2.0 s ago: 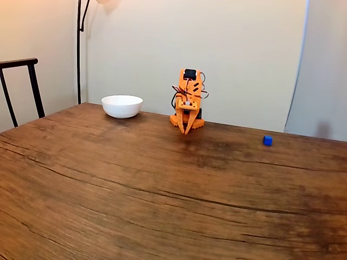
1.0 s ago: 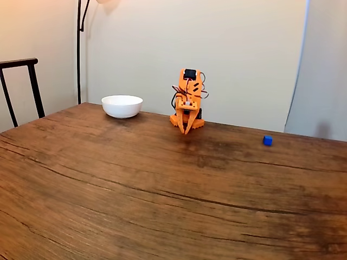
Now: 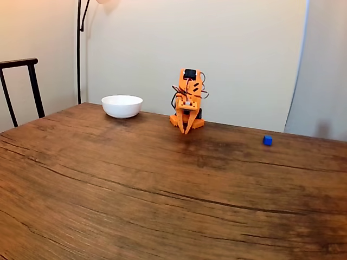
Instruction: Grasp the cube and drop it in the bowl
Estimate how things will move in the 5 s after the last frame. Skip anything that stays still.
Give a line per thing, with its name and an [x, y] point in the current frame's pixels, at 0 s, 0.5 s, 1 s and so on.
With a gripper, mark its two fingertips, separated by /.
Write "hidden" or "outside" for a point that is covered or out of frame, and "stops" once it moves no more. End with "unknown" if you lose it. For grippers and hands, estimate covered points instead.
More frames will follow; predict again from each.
gripper: [185, 131]/[185, 131] [193, 132]/[193, 132] [223, 125]/[223, 125] [247, 101]/[247, 101] [255, 96]/[255, 96] [266, 106]/[266, 106] [275, 118]/[275, 118] [278, 123]/[278, 128] [280, 131]/[281, 137] [278, 134]/[281, 140] [279, 136]/[282, 143]

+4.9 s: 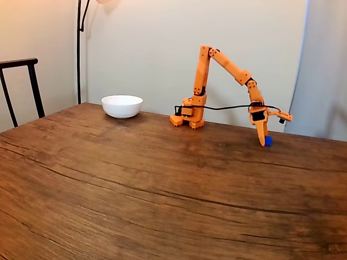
small blue cube: [268, 141] [268, 141] [268, 140] [273, 139] [273, 129] [255, 101] [217, 89] [169, 78] [124, 72] [109, 68] [114, 76]
gripper: [279, 136]/[282, 142] [279, 137]/[281, 141] [279, 137]/[280, 139] [284, 136]/[284, 138] [287, 125]/[285, 127] [268, 100]/[263, 102] [226, 83]/[218, 85] [177, 71]/[169, 73] [118, 65]/[115, 67] [101, 61]/[102, 63] [103, 62]/[106, 63]

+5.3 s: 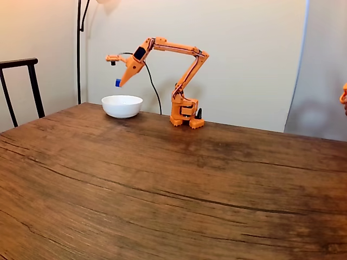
gripper: [111, 77]/[114, 78] [114, 88]/[117, 89] [113, 91]/[120, 92] [105, 80]/[110, 82] [114, 76]/[111, 77] [159, 76]/[145, 78] [182, 76]/[182, 76] [185, 87]/[185, 87] [182, 111]/[182, 111] [180, 114]/[180, 114] [181, 130]/[181, 130]

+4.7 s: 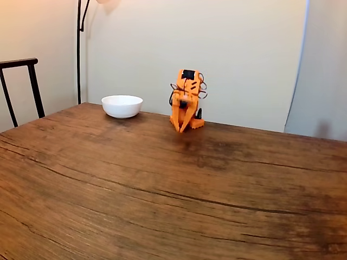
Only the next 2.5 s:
gripper: [180, 123]/[180, 123] [181, 131]/[181, 131] stops

